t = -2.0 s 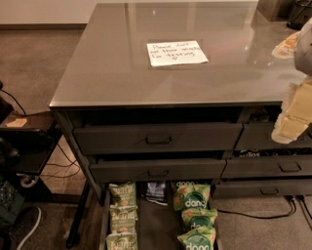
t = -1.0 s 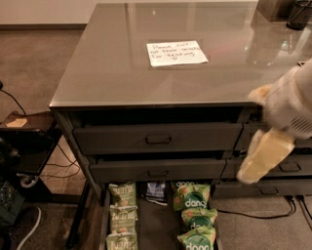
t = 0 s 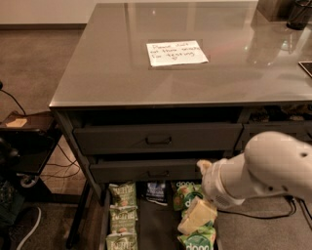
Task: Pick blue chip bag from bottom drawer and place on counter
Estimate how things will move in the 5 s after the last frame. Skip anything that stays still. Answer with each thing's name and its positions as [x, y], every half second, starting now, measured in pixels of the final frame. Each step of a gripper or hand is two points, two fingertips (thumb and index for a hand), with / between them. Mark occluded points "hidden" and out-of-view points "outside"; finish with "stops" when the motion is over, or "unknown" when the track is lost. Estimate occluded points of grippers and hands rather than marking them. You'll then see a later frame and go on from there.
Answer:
robot gripper: [181, 230]/[198, 163] [180, 229]/[196, 164] [178, 232]/[192, 169] [169, 224]/[182, 166] [166, 221]/[179, 170] [165, 221]/[178, 174] [165, 224]/[176, 176] [163, 225]/[175, 181] [158, 225]/[171, 183] [154, 221]/[169, 183] [153, 220]/[167, 183]
human hand: outside outside outside outside outside outside outside outside [7, 31]/[10, 35] [2, 34]/[5, 38] outside

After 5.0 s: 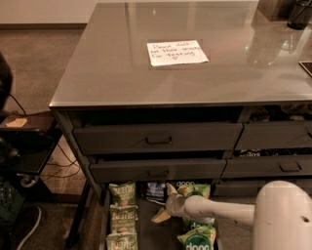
blue chip bag: [156, 188] [156, 188] [156, 188] [156, 188] [156, 188] [155, 188] [153, 187] [152, 189] [154, 195] [157, 200] [161, 208]
robot gripper: [153, 220]/[167, 183] [150, 218]/[165, 182] [150, 213]/[165, 182] [151, 207]/[167, 182] [152, 201]/[169, 182] [150, 200]/[167, 182] [147, 200]/[159, 183] [149, 199]/[156, 188] [153, 203]/[158, 195] [157, 206]/[160, 201] [161, 214]/[163, 209]

